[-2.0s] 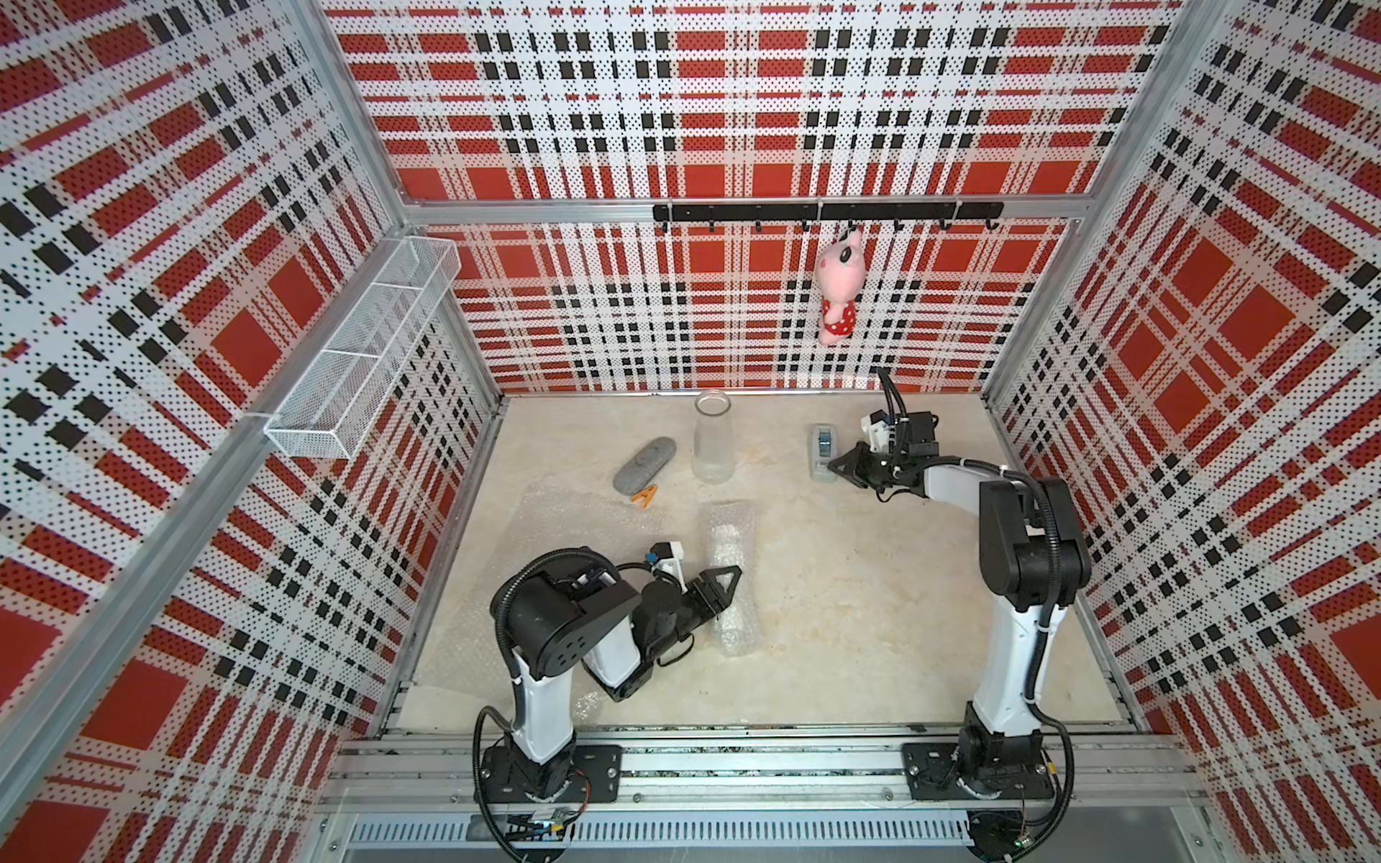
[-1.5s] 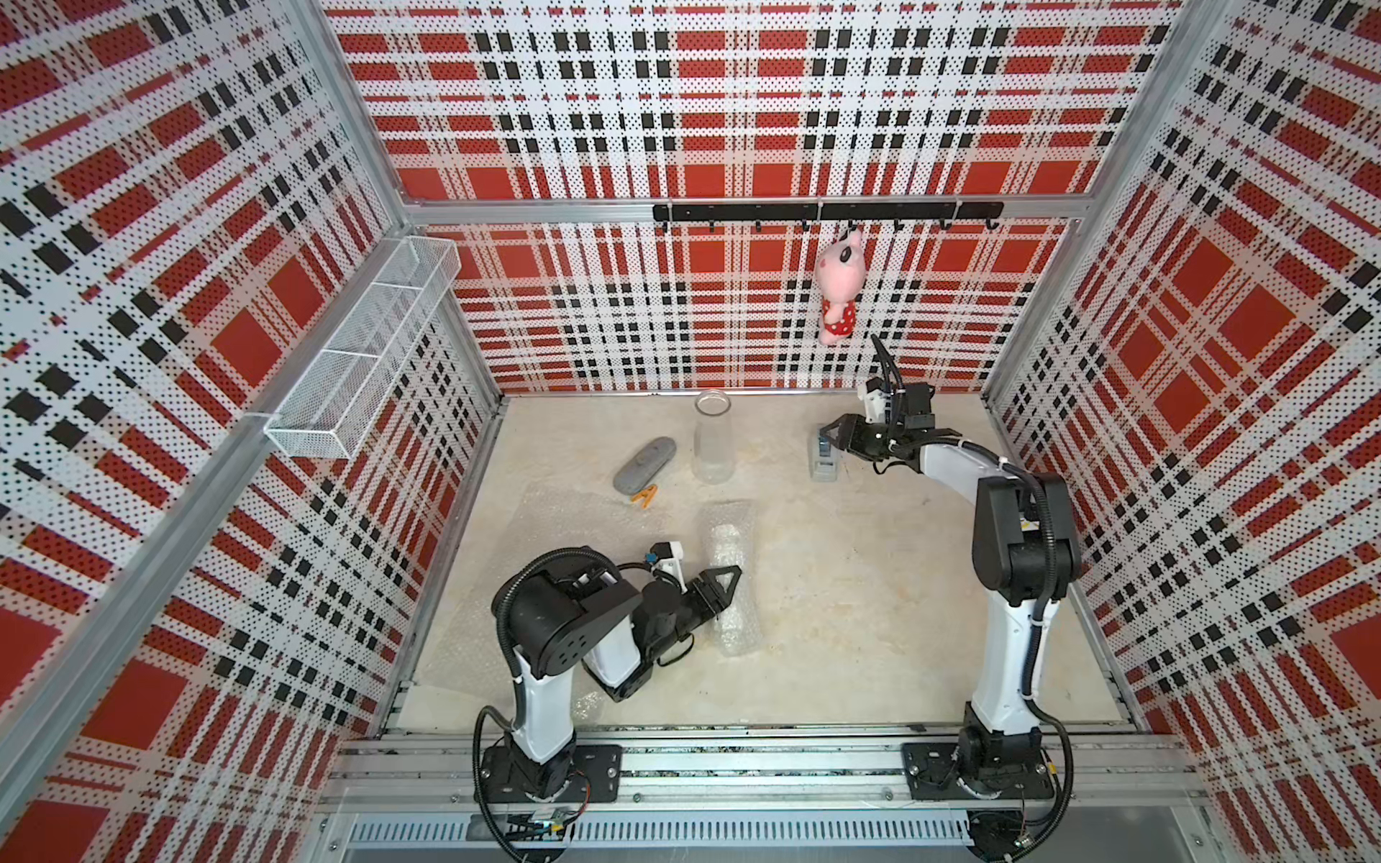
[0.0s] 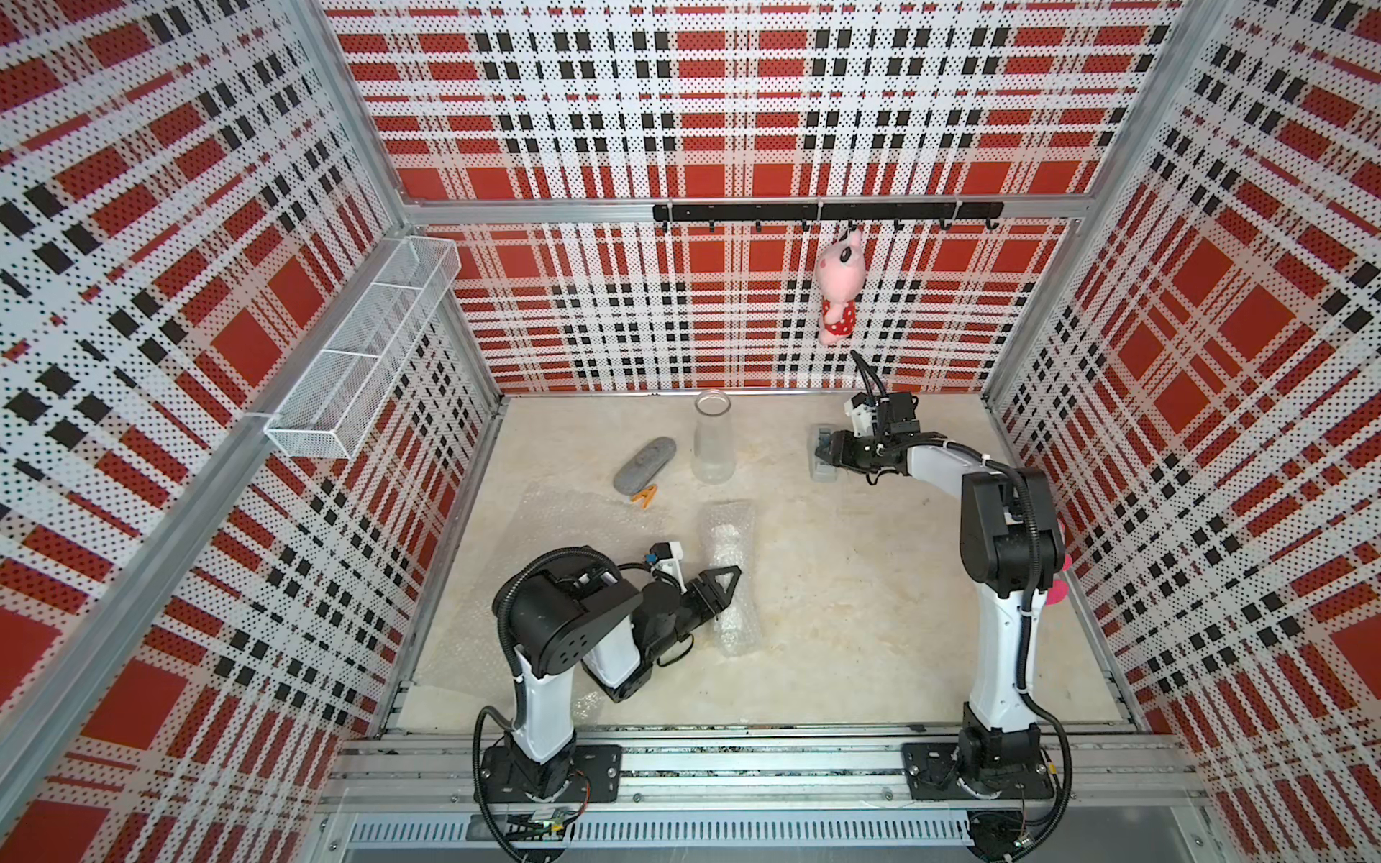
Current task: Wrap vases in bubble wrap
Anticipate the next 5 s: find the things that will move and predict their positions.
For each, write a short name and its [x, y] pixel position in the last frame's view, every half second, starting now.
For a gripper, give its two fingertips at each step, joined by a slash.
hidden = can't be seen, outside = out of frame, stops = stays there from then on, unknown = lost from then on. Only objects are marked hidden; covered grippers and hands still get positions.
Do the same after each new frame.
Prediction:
robot's right gripper: [818, 451]/[833, 455] [817, 450]/[829, 454] [822, 451]/[823, 451] [823, 449]/[824, 450] [825, 451]/[826, 452] [828, 475]/[829, 475] [828, 480]/[829, 481] [827, 486]/[828, 487] [825, 484]/[826, 484] [835, 486]/[836, 487] [854, 479]/[855, 480]

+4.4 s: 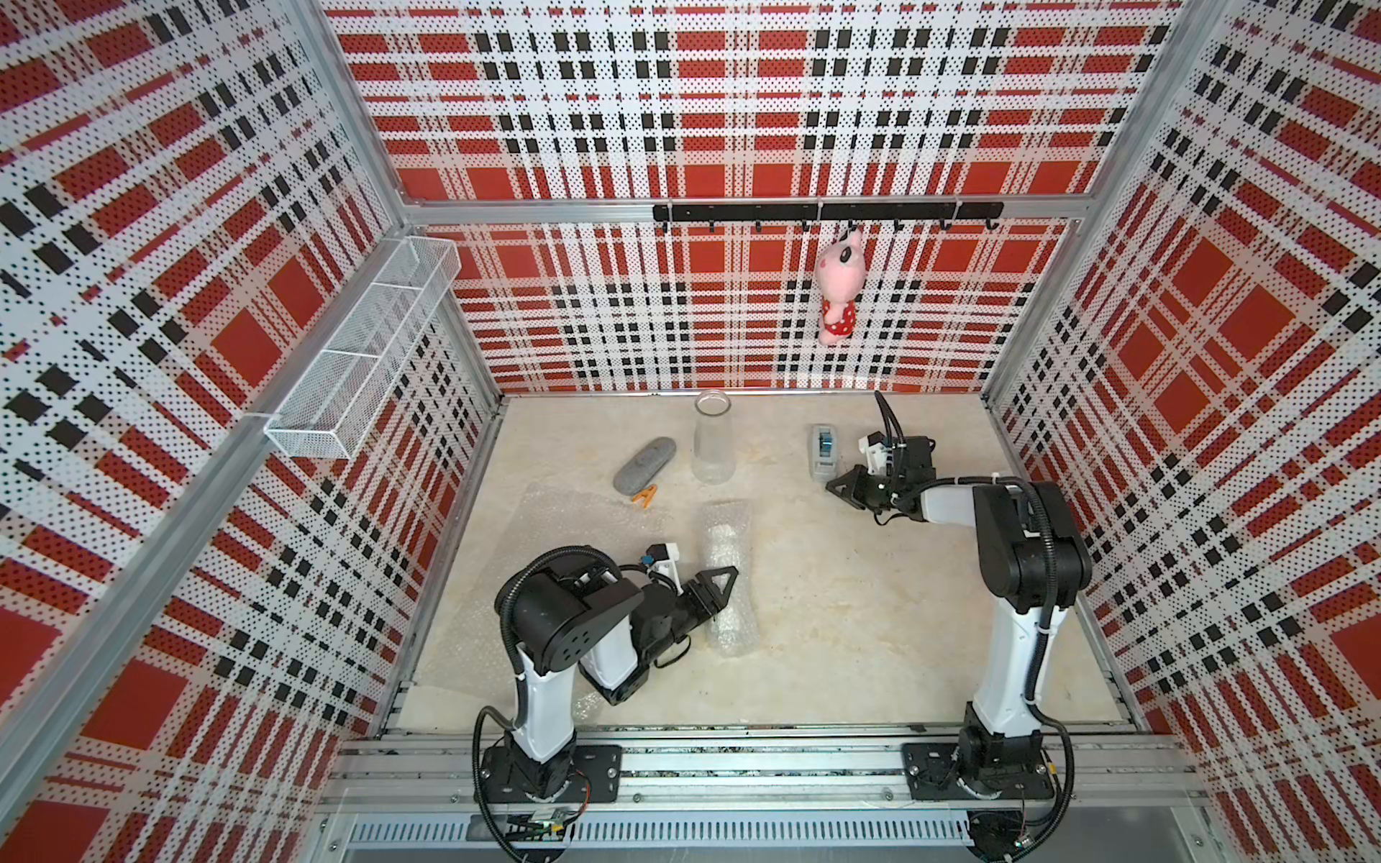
robot's right gripper: [830, 486]/[831, 487] [856, 479]/[858, 480] [780, 511]/[781, 510] [753, 549]/[754, 548] [747, 559]/[748, 559] [732, 553]/[733, 552] [733, 551]/[734, 550] [729, 550]/[742, 539] [736, 542]/[754, 525] [749, 544]/[762, 532] [731, 552]/[740, 545]

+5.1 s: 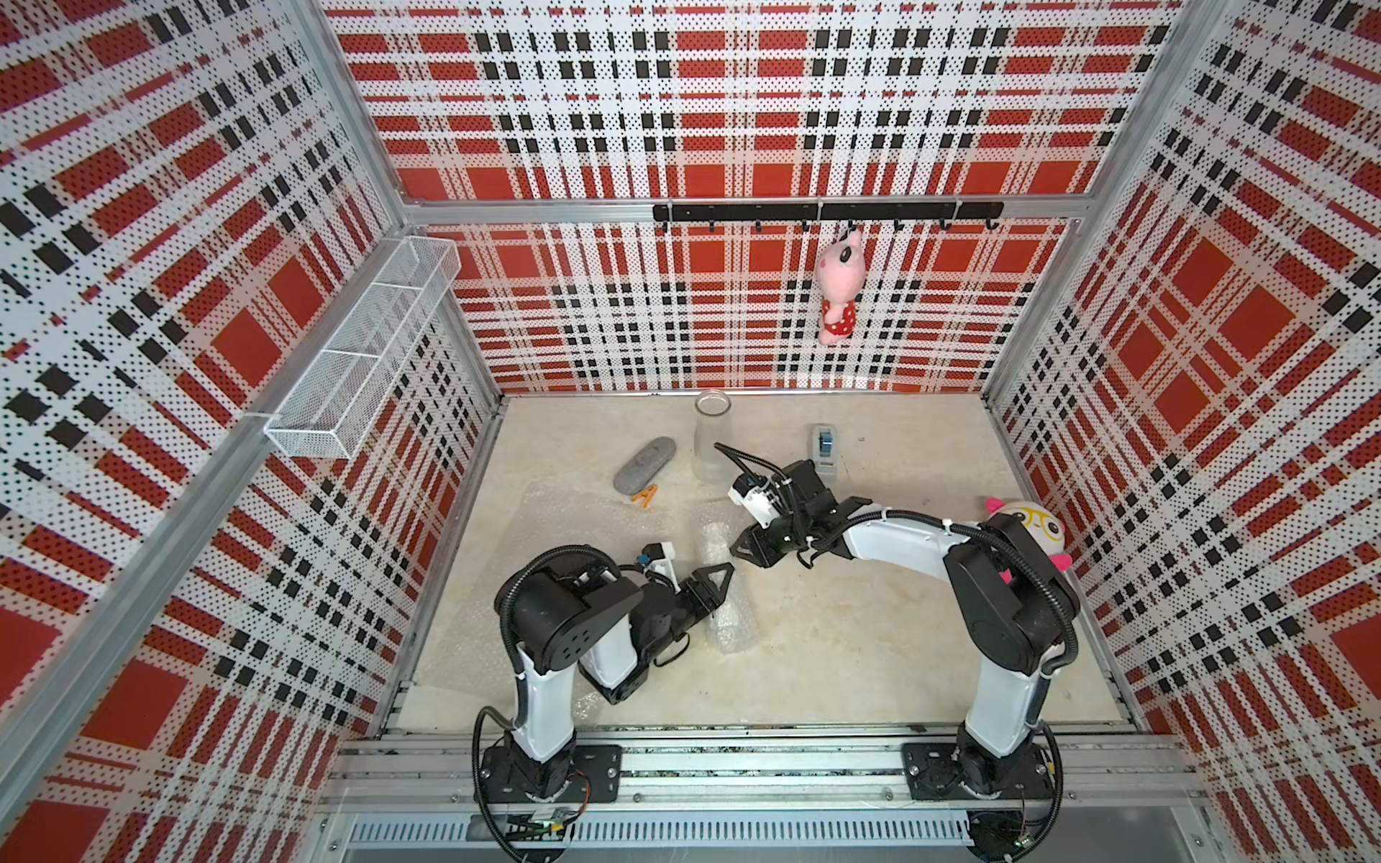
robot's right gripper: [731, 552]/[740, 545] [747, 544]/[757, 537] [733, 548]/[741, 542] [748, 544]/[753, 540] [714, 546]/[717, 544] [710, 535]/[713, 533] [711, 534]/[713, 533] [709, 532]/[710, 531] [707, 532]/[709, 531] [724, 525]/[728, 522] [751, 556]/[768, 555]

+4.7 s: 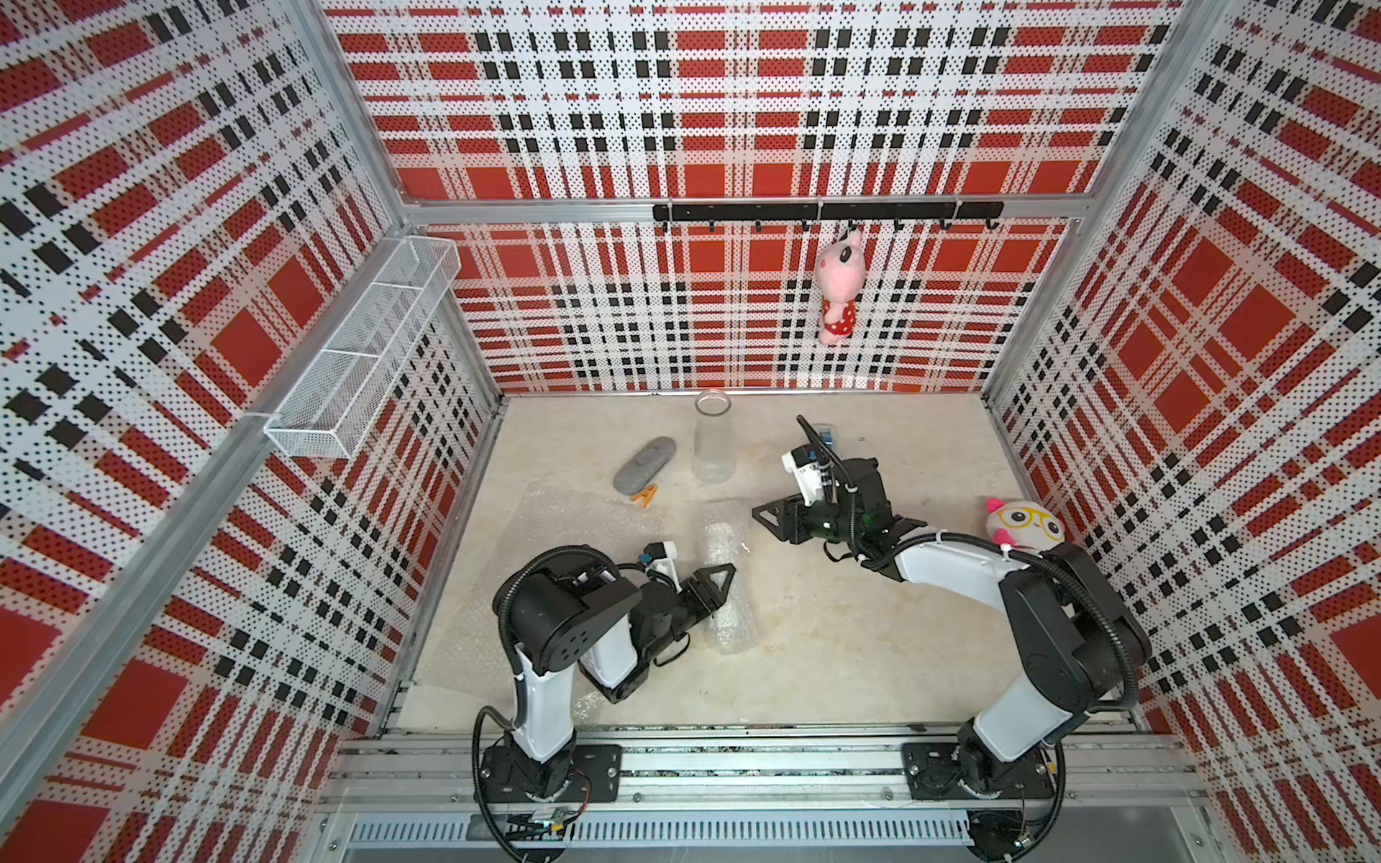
bubble-wrapped vase: [725, 576] [725, 576] [725, 576] [725, 576] [725, 577] [726, 579] [734, 580] [779, 578] [870, 542] [889, 477] [889, 459]
robot's left gripper: [718, 582]/[733, 571] [717, 582]/[734, 571] [718, 582]/[734, 571] [717, 582]/[733, 571] [718, 582]/[734, 571] [718, 583]/[734, 572] [716, 584]/[740, 569] [715, 592]/[743, 577] [720, 569]/[757, 558] [659, 561]/[699, 544] [584, 571]/[617, 542]
robot's right gripper: [752, 515]/[767, 510] [744, 553]/[760, 552] [739, 551]/[743, 551] [740, 552]/[762, 551] [724, 547]/[749, 548] [694, 542]/[730, 547] [705, 542]/[730, 545] [754, 537]/[779, 540] [857, 498]/[883, 507] [880, 431]/[906, 438] [861, 426]/[902, 434]

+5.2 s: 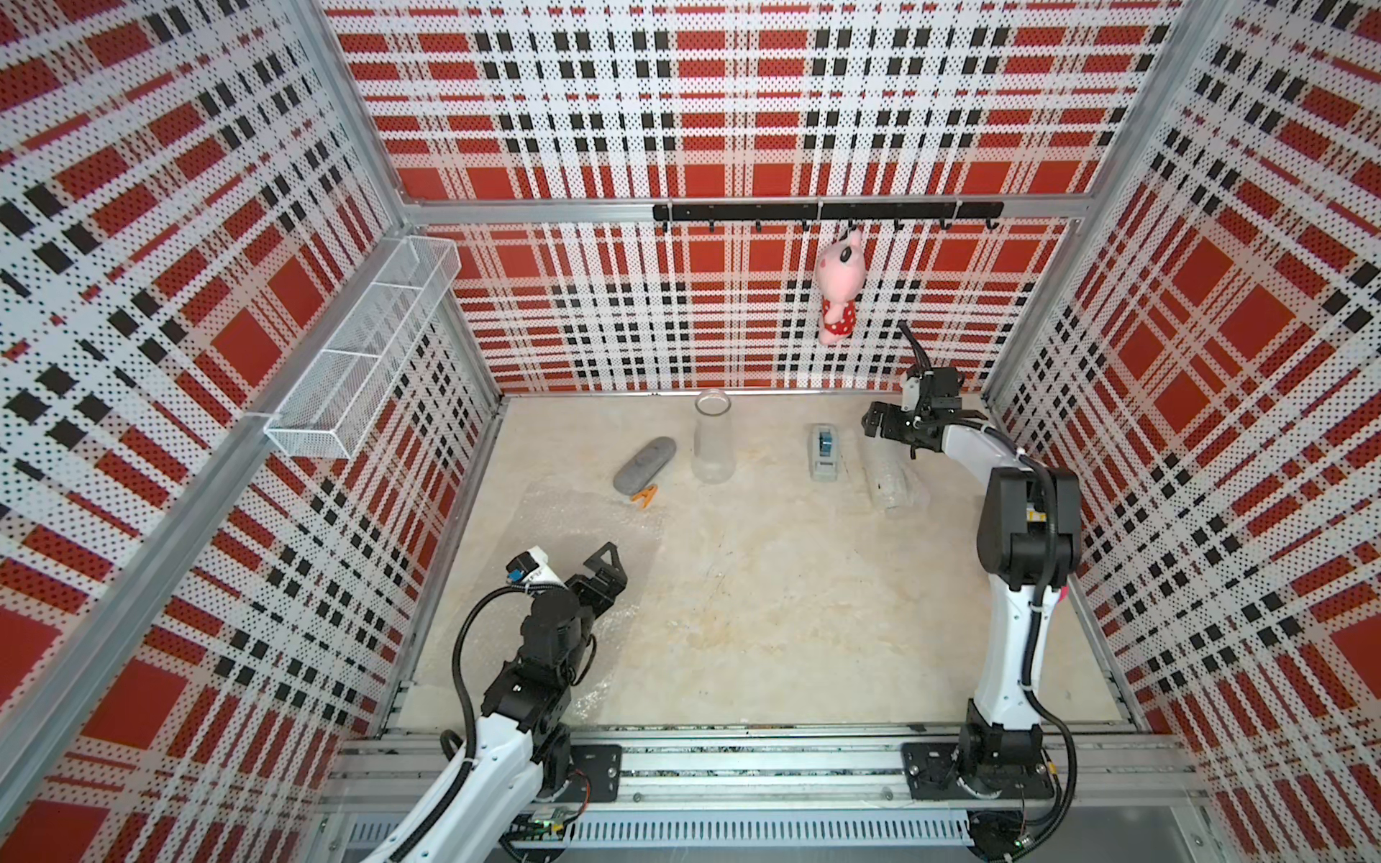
bubble wrap sheet: [550, 600] [550, 600] [549, 600] [545, 600] [544, 600] [544, 600] [562, 602] [587, 604] [692, 597] [725, 592] [725, 593]
small orange object: [641, 496] [641, 496] [641, 496] [641, 496] [641, 496] [641, 496] [644, 494] [649, 490] [665, 486] stops
robot's left gripper: [578, 577]/[612, 546] [551, 587]/[583, 547] [554, 598]/[583, 558] [560, 598]/[587, 558] [560, 598]/[588, 559] [562, 602]/[590, 562] [575, 603]/[603, 565] [573, 587]/[603, 550] [617, 570]/[656, 542] [626, 566]/[667, 541] [588, 552]/[624, 519]
robot's right gripper: [867, 419]/[909, 428] [758, 471]/[792, 468] [659, 548]/[683, 543] [633, 554]/[648, 553] [647, 551]/[652, 550] [628, 529]/[650, 527] [627, 536]/[631, 536] [680, 526]/[682, 526] [779, 512]/[781, 512] [780, 499]/[808, 494] [771, 454]/[814, 447]

